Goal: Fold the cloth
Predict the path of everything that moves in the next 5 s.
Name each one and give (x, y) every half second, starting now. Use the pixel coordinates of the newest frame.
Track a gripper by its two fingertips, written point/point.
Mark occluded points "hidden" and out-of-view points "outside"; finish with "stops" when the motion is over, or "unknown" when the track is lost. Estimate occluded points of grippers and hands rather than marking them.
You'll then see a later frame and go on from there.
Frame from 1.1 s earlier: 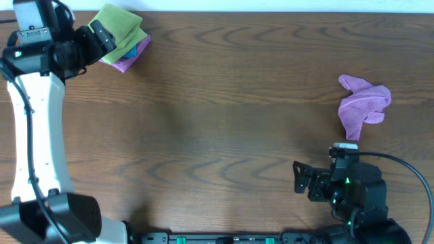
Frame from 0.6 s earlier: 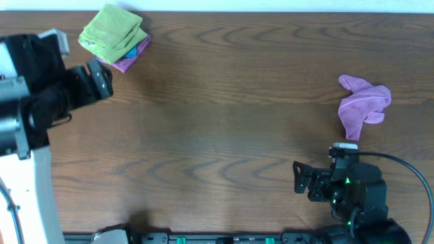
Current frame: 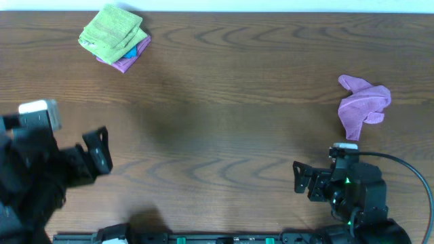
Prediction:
robot's left gripper: (57, 136)/(107, 129) (73, 155)/(120, 153) (86, 159)/(130, 162) (98, 166)/(137, 168) (110, 167)/(146, 173) (116, 169)/(149, 178) stops

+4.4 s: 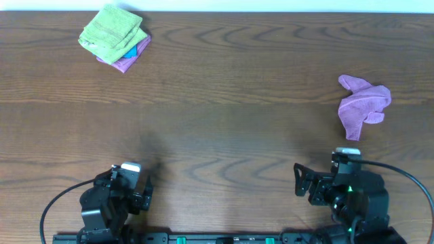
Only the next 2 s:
robot's right gripper: (296, 166)/(330, 168) (292, 167)/(325, 164) (290, 171)/(323, 165) stops

